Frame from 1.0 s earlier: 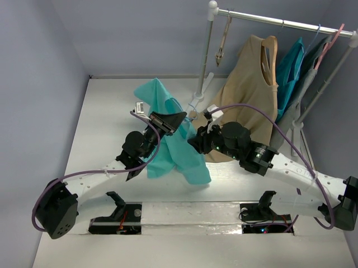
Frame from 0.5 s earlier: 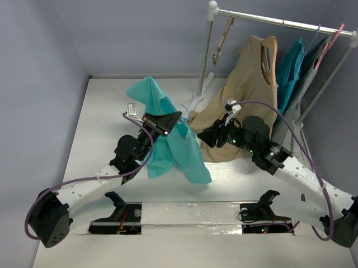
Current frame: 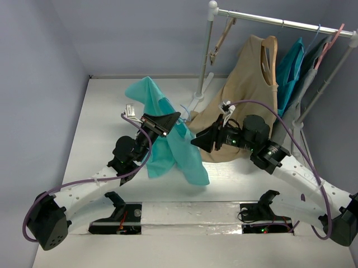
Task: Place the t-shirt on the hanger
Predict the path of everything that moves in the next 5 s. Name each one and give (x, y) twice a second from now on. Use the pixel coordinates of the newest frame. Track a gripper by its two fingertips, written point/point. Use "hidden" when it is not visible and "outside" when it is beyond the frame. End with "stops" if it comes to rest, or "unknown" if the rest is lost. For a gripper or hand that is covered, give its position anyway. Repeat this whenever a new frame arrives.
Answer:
turquoise t-shirt: (169, 136) (169, 136) (169, 136) (168, 136) (168, 136) (168, 136) (170, 135) (169, 127) (167, 119) (166, 115) (163, 119)
light blue wire hanger: (173, 118) (173, 118) (173, 119) (172, 118) (173, 118) (172, 117) (176, 115) (177, 108) (176, 100) (176, 96) (173, 101)
robot's left gripper: (178, 112)/(179, 112) (179, 113)/(179, 113) (178, 114)/(179, 114) (178, 114)/(178, 114) (178, 114)/(178, 114) (177, 114)/(177, 114) (180, 117)/(180, 117) (180, 97)/(180, 97) (182, 92)/(182, 91) (181, 87)/(181, 87) (173, 88)/(173, 88)
robot's right gripper: (191, 141)/(195, 136) (186, 136)/(189, 132) (186, 130)/(187, 130) (185, 132)/(185, 132) (185, 131)/(186, 131) (189, 127)/(189, 127) (193, 121)/(193, 121) (191, 114)/(195, 111) (205, 125)/(212, 115) (191, 140)/(200, 129) (190, 130)/(190, 130)

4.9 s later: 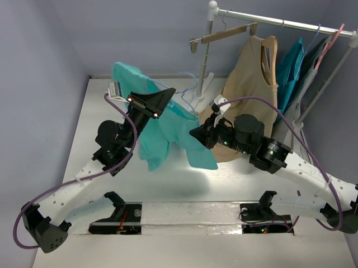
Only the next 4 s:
turquoise t-shirt: (162, 118) (172, 127) (200, 140) (215, 124) (219, 108) (221, 98) stops
light blue wire hanger: (171, 101) (185, 99) (218, 100) (250, 84) (251, 53) (254, 42) (251, 48) (249, 51) (249, 51)
robot's left gripper: (174, 88)/(174, 88) (163, 95)/(169, 94) (122, 106)/(130, 113) (118, 119)/(133, 126) (120, 129)/(140, 134) (121, 130)/(141, 136) (120, 130)/(141, 135) (118, 129)/(139, 132) (110, 121)/(134, 123)
robot's right gripper: (190, 130)/(190, 130) (202, 134)/(202, 134) (230, 138)/(230, 138) (251, 116)/(251, 116) (251, 84)/(251, 84) (260, 72)/(260, 72) (252, 79)/(252, 79) (253, 83)/(276, 87) (293, 128)/(310, 116)

